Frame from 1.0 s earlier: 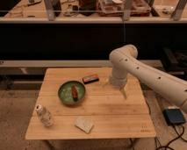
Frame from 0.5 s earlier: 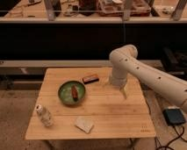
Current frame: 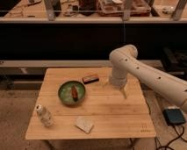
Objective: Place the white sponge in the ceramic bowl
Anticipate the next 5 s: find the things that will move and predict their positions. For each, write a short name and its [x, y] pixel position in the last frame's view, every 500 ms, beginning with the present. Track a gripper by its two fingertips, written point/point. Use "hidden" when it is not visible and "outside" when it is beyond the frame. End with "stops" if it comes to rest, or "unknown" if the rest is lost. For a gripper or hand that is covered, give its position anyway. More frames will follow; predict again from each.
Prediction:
robot's right gripper: [124, 97]/[104, 88] [124, 97]/[104, 88] [123, 97]/[104, 88] [116, 104]/[94, 101] [113, 111]/[91, 114] [104, 116]/[83, 123] [95, 123]/[77, 136] [95, 118]/[79, 132] [95, 118]/[79, 131] [92, 121]/[77, 134] [89, 124]/[80, 132]

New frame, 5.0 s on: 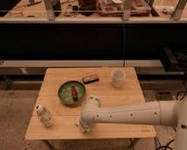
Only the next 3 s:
white sponge: [84, 124] [83, 116] [86, 103] [79, 93] [72, 88] [69, 90] [70, 93]
robot's right gripper: [89, 124]/[80, 132] [92, 118]/[82, 123] [91, 108]/[86, 109] [82, 98]/[77, 98] [76, 92]/[67, 93] [79, 90]/[63, 91] [79, 90]/[63, 92]

